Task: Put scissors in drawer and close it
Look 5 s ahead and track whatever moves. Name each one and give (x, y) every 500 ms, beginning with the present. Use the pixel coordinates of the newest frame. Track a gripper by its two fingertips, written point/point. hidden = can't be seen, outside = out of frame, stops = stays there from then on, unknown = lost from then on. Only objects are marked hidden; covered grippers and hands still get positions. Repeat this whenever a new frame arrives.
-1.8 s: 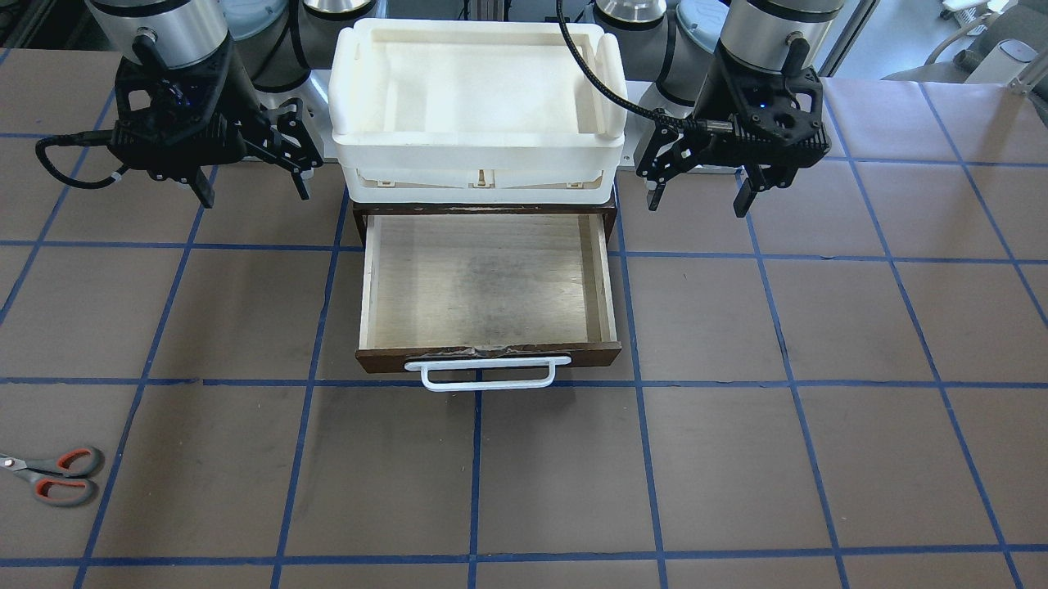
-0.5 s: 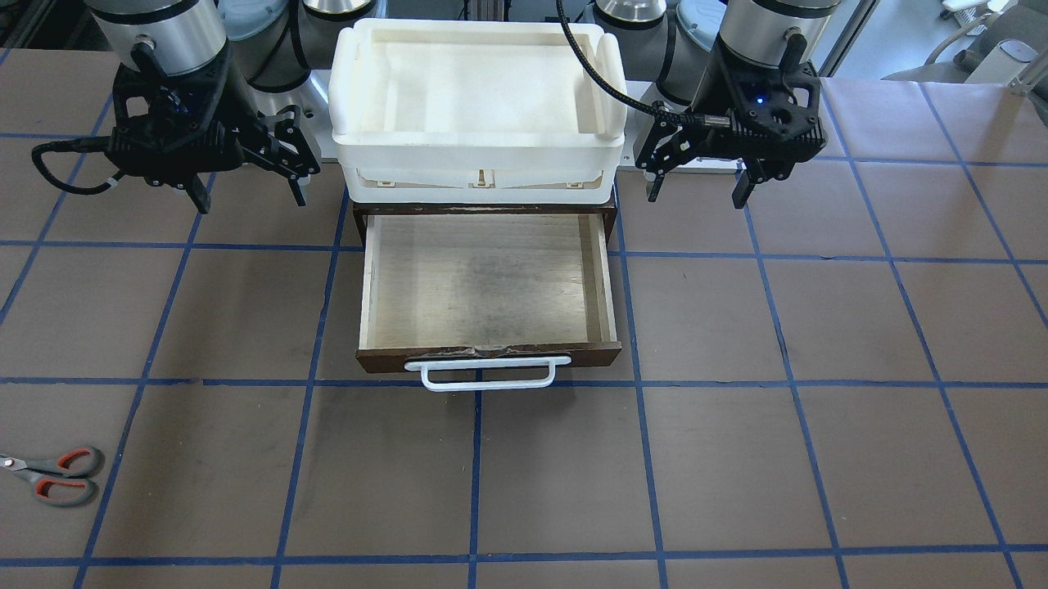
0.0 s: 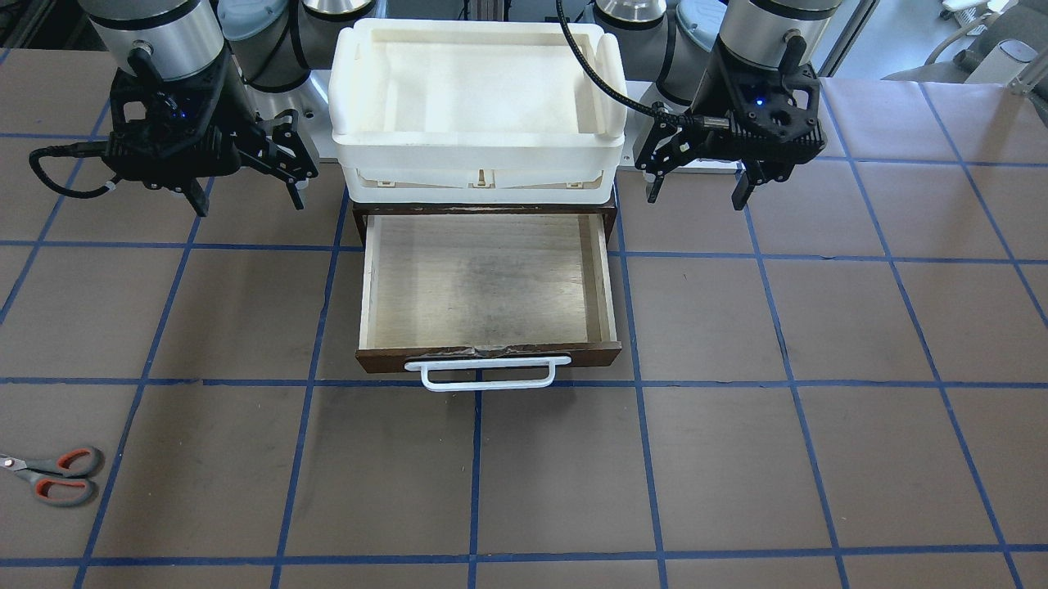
robot's right gripper: (302, 200)/(217, 207) (301, 200)/(217, 208) (297, 204)/(212, 219) (243, 234)/(162, 263) (195, 271)/(128, 324) (124, 300)/(77, 365) (92, 337)/(55, 402) (70, 357)/(38, 421) (65, 370)/(36, 431) (66, 383)/(43, 442) (71, 390)/(50, 449)

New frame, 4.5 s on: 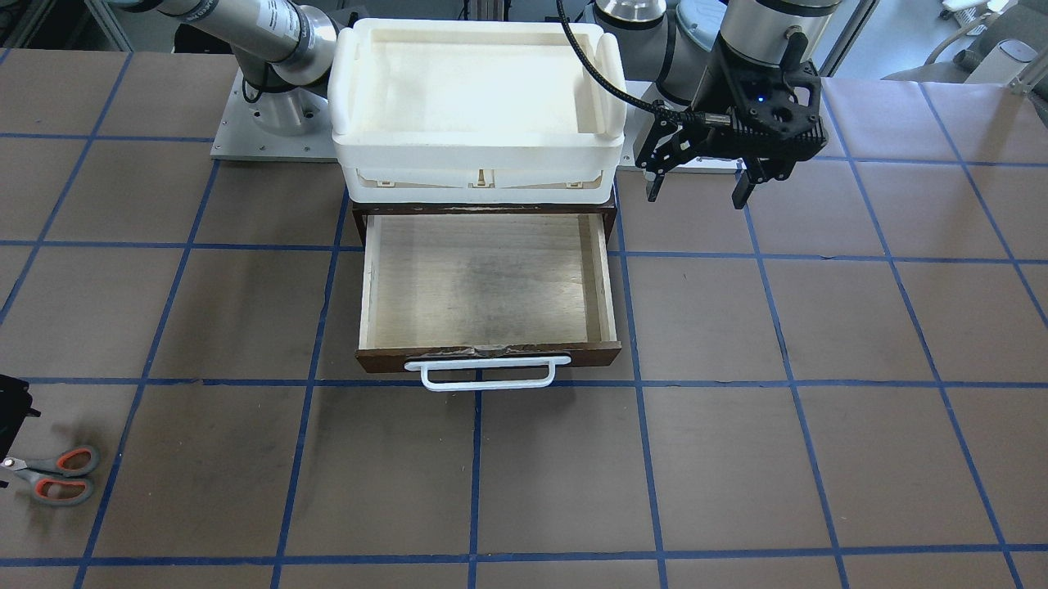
scissors with orange-grey handles: (38, 473) (40, 468) (43, 463) (46, 458) (79, 438) (112, 417) (193, 387) (316, 349) (434, 312) (456, 304) (479, 296)
robot's right gripper: (66, 383)/(43, 443) (71, 390)/(50, 449) (81, 394)/(62, 452) (79, 410)/(70, 437) (69, 408)/(61, 432) (99, 390)/(93, 416) (211, 354)/(207, 381) (340, 308)/(333, 335) (434, 275)/(422, 299) (477, 255)/(466, 278) (490, 255)/(482, 277)

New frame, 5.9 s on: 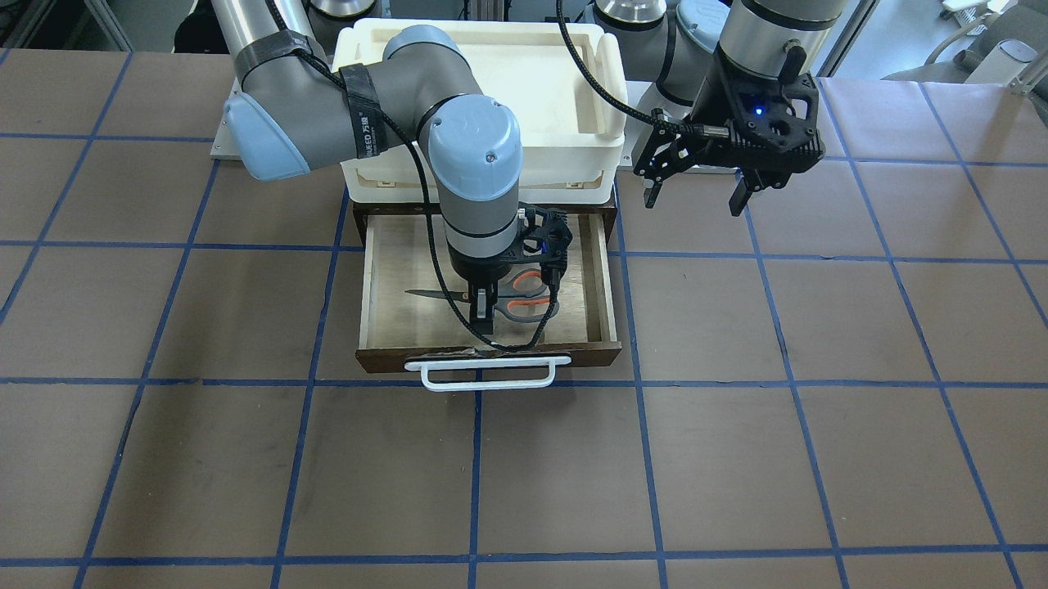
robot's left gripper: (733, 203)/(653, 196) (734, 203)/(654, 197) (734, 205)/(654, 199) (733, 205)/(653, 199) (731, 209)/(652, 203) (711, 251)/(634, 248) (628, 325)/(551, 326) (555, 395)/(481, 396) (529, 411)/(464, 411) (523, 399)/(461, 398) (522, 383)/(460, 381)
robot's right gripper: (492, 268)/(490, 291) (491, 268)/(489, 297) (489, 244)/(470, 303) (438, 244)/(387, 296) (385, 220)/(311, 254) (348, 219)/(265, 235) (300, 232)/(214, 242) (281, 235)/(195, 243) (288, 228)/(201, 236) (286, 213)/(198, 221) (290, 202)/(203, 211)

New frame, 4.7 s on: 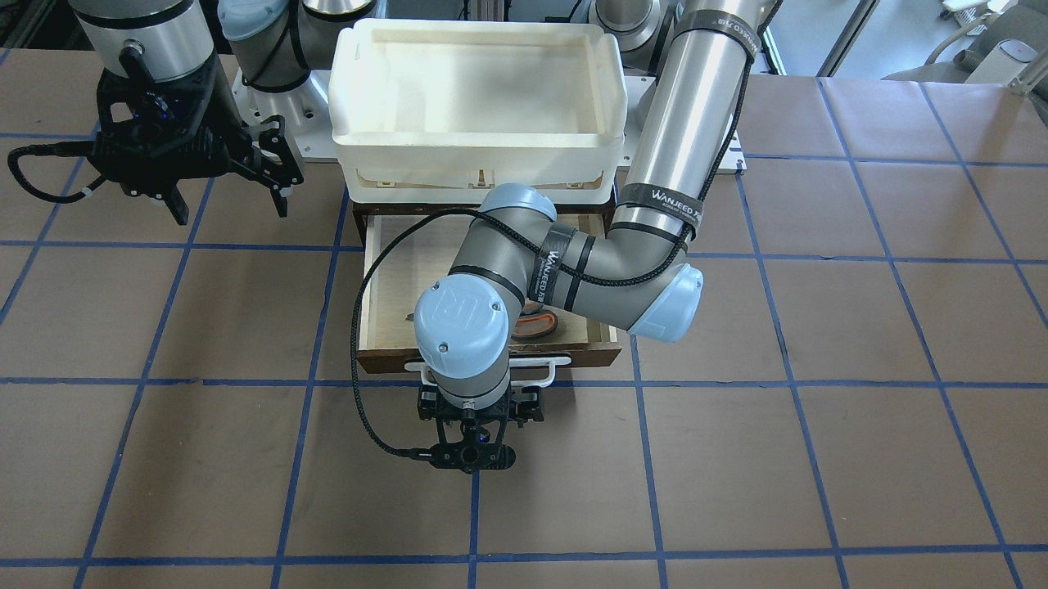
scissors with orange-grey handles: (495, 316) (493, 310) (491, 301) (490, 286) (490, 264) (490, 244) hidden hidden hidden hidden hidden
wooden drawer with white handle: (488, 294) (486, 289) (485, 281) (485, 270) (485, 254) (486, 237) (485, 227) stops
robot's left gripper: (523, 394)/(461, 393) (521, 378)/(459, 377) (521, 368)/(458, 366) (520, 351)/(456, 348) (527, 320)/(463, 318) (539, 285)/(476, 284) (536, 255)/(475, 253) (537, 241)/(476, 238) (532, 301)/(464, 297) (564, 278)/(483, 277) (636, 265)/(550, 267)
robot's right gripper: (286, 209)/(198, 217) (298, 199)/(211, 209) (301, 197)/(215, 209) stops

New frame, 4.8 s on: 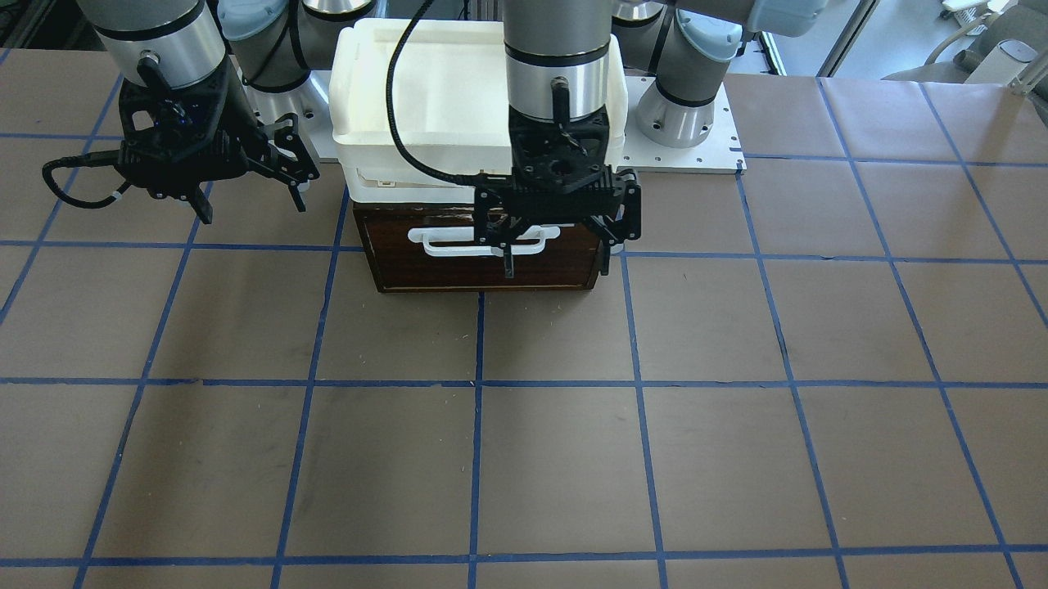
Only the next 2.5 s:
robot's left gripper: (599, 267)/(514, 269) (700, 231)/(615, 232) (745, 185)/(663, 191) (761, 191)/(680, 196) stops

